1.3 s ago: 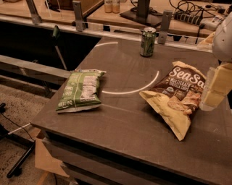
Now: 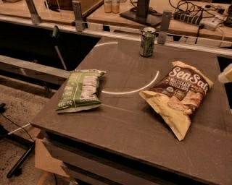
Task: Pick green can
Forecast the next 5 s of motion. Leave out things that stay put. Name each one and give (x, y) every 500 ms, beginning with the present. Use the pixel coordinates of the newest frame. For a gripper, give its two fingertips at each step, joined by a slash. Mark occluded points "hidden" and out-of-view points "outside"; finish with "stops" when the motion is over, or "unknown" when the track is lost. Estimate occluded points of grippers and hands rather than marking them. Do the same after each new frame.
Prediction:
green soda can: (148, 42) (148, 42) (148, 42) (148, 42) (148, 42) (148, 42) (148, 42) (148, 42) (148, 42) (146, 42) (138, 44)
robot gripper: (221, 78)/(231, 40) (216, 77)/(231, 39) (211, 76)/(231, 38) (183, 75)/(208, 39) (163, 72)/(189, 41) (153, 67)/(178, 42) (147, 64)/(171, 42) (143, 60)/(166, 40) (138, 56)/(161, 38) (134, 52)/(147, 40) (132, 50)/(137, 42)

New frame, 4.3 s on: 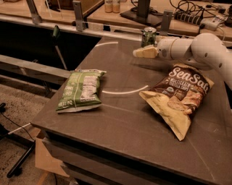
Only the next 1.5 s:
green soda can: (148, 42) (140, 43) (137, 41) (136, 38)
robot gripper: (134, 53)/(150, 39) (132, 50)/(141, 41) (131, 47)/(137, 39) (130, 45)/(136, 35)

